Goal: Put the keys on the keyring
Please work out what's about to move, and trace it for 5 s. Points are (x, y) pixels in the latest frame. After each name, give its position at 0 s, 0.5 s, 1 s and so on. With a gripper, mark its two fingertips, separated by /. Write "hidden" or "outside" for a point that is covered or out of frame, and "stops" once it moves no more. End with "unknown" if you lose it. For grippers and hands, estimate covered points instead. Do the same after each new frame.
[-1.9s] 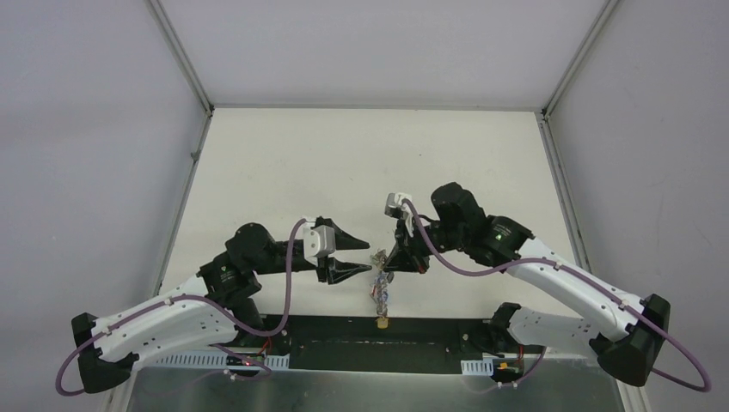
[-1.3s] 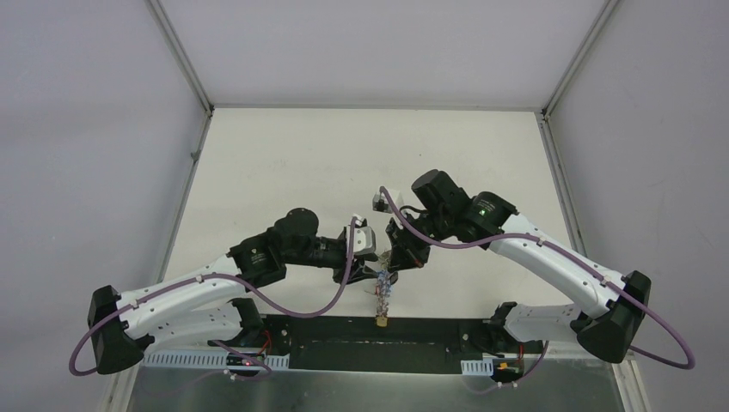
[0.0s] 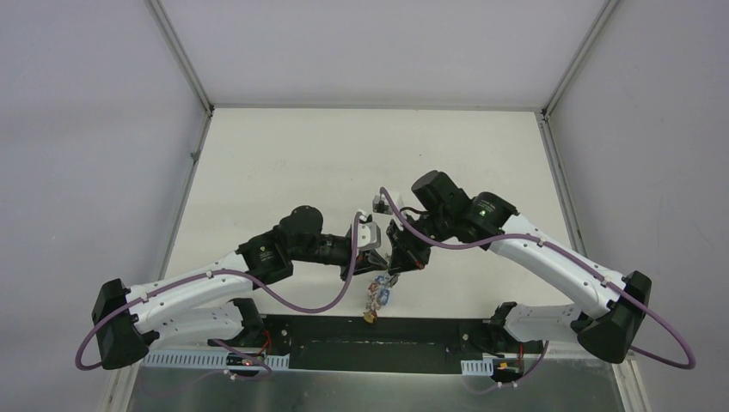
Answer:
large metal keyring with tagged keys: (380, 285) (374, 285) (375, 277) (377, 270) (379, 268) (381, 269) (376, 271) (372, 273) (378, 269) (380, 274) (387, 279)
robot's left gripper: (388, 267)/(388, 267) (379, 266)/(379, 266) (380, 251)/(380, 251) (379, 250)/(379, 250) (379, 249)/(379, 249) (378, 250)/(378, 250) (378, 250)/(378, 250) (378, 250)/(378, 250) (378, 250)/(378, 250) (371, 244)/(373, 251) (372, 248)/(374, 263)
robot's right gripper: (389, 270)/(389, 270) (386, 258)/(392, 247) (385, 253)/(389, 247) (385, 251)/(387, 249) (387, 250)/(387, 250) (384, 252)/(384, 252) (387, 259)/(392, 250) (383, 250)/(385, 244) (380, 250)/(380, 249) (381, 255)/(381, 255) (389, 261)/(389, 261)

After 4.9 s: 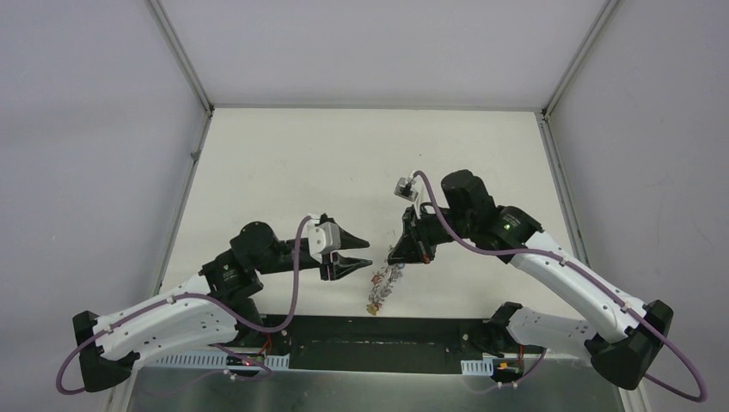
large metal keyring with tagged keys: (386, 279) (390, 283) (387, 283) (389, 283) (388, 285) (392, 281) (391, 268) (382, 265) stops
robot's left gripper: (369, 245)/(372, 259) (381, 262)/(381, 279) (389, 264)/(389, 276) (393, 269)/(393, 269) (392, 271)/(392, 271) (391, 261)/(391, 261) (385, 247)/(385, 247) (381, 245)/(381, 245) stops
robot's right gripper: (388, 260)/(388, 260) (392, 267)/(392, 267) (391, 268)/(391, 268) (391, 268)/(391, 268) (391, 261)/(393, 256) (393, 258)/(401, 246) (395, 249)/(403, 240) (395, 245)/(398, 239) (391, 245)/(391, 243) (388, 245)/(389, 244) (390, 250)/(390, 250)

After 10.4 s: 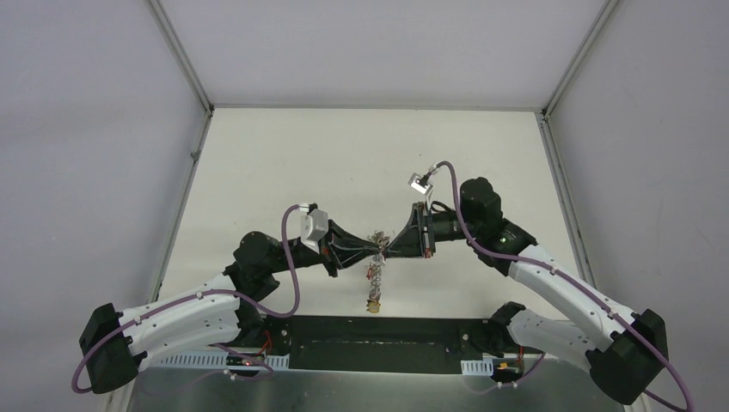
large metal keyring with tagged keys: (377, 267) (374, 270) (377, 275) (379, 277) (389, 248) (392, 229) (380, 229) (373, 236) stops
robot's left gripper: (378, 247)/(378, 247) (379, 250)/(379, 250) (378, 254)/(378, 254) (376, 257)/(376, 257) (392, 226)/(392, 226) (393, 196)/(393, 196) (370, 224)/(370, 224) (344, 228)/(368, 243) (316, 214)/(341, 218) (273, 208)/(302, 208) (252, 217)/(284, 214)
robot's right gripper: (383, 253)/(383, 253) (379, 257)/(379, 257) (377, 256)/(378, 254) (383, 254)/(386, 248) (396, 241)/(412, 231) (421, 231)/(447, 226) (419, 236)/(447, 232) (413, 240)/(439, 237) (427, 229)/(453, 231) (458, 221)/(487, 229) (474, 223)/(505, 230)

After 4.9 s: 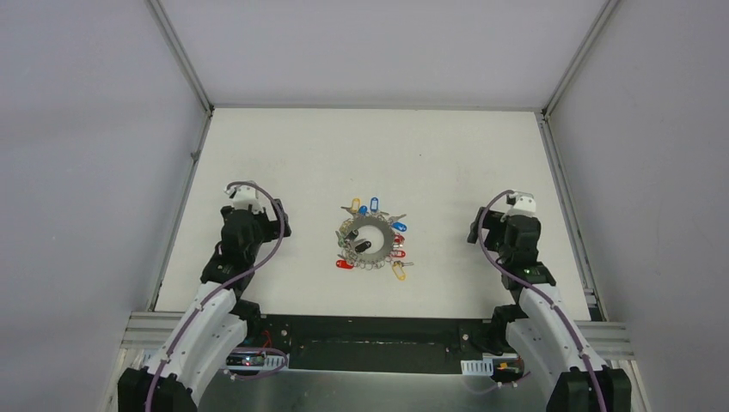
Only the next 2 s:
robot's left gripper: (252, 219)/(284, 215) (254, 211)/(285, 211) (255, 199)/(286, 201) stops
robot's right gripper: (473, 224)/(504, 230) (477, 210)/(508, 217) (475, 199)/(506, 206) (473, 197)/(504, 203) (474, 193)/(504, 199)

